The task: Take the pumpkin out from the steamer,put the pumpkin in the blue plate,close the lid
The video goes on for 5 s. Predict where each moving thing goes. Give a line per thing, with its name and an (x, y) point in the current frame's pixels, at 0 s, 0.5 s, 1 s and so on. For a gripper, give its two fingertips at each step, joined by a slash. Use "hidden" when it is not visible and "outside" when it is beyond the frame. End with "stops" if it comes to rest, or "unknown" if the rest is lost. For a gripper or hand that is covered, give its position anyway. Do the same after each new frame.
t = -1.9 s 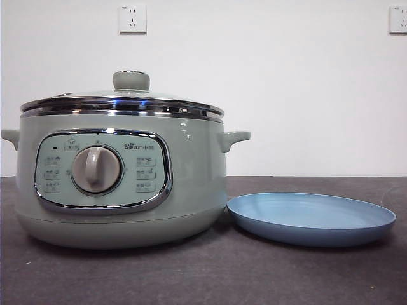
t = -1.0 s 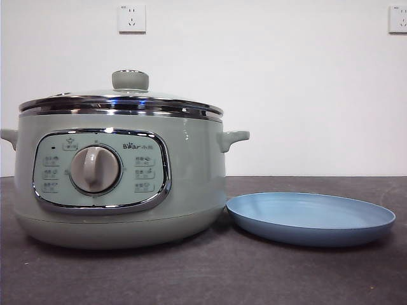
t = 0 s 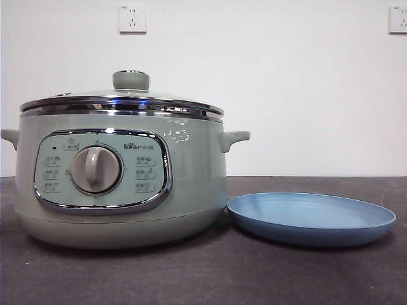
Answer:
glass steamer lid with knob: (123, 98) (123, 98) (123, 98) (123, 98) (123, 98) (123, 98) (123, 98) (123, 98) (119, 86) (109, 24) hidden
left gripper: outside outside outside outside outside (101, 37)/(136, 25) (113, 79)/(154, 71) (115, 89)/(151, 86) (116, 91)/(148, 89) outside outside

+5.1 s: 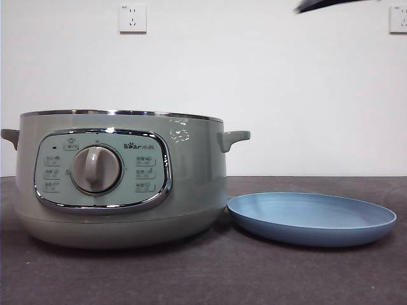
orange toy pumpkin: hidden hidden hidden hidden (170, 65) (264, 20) (342, 59) (321, 162) (317, 202) stops
right gripper: (267, 0)/(296, 11) (158, 2)/(206, 52) (96, 86)/(160, 100) (91, 164)/(152, 168) (128, 89)/(188, 89) outside (319, 95)/(388, 71) (288, 167)/(348, 154) (284, 206)/(343, 195) (280, 159)/(342, 158) (305, 18)/(367, 34)

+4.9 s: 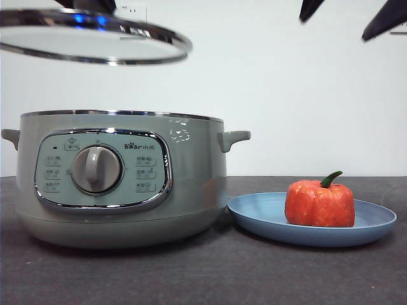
glass steamer lid with knob: (88, 29) (117, 71) (122, 90) (123, 94) (123, 99) stops
left gripper: (76, 11)/(113, 11) (113, 55)/(147, 55) (119, 75)/(152, 75) (120, 80)/(152, 81) (119, 87)/(152, 87) (115, 93)/(152, 92) (94, 78)/(139, 72) (70, 56)/(119, 44) outside outside outside
right gripper: (303, 21)/(364, 39) (321, 0)/(381, 5) (322, 0)/(382, 6) (322, 0)/(382, 6) (323, 0)/(383, 7) (324, 0)/(384, 8) (328, 0)/(387, 11) (334, 0)/(391, 15) outside (340, 0)/(397, 3) (341, 0)/(398, 6)

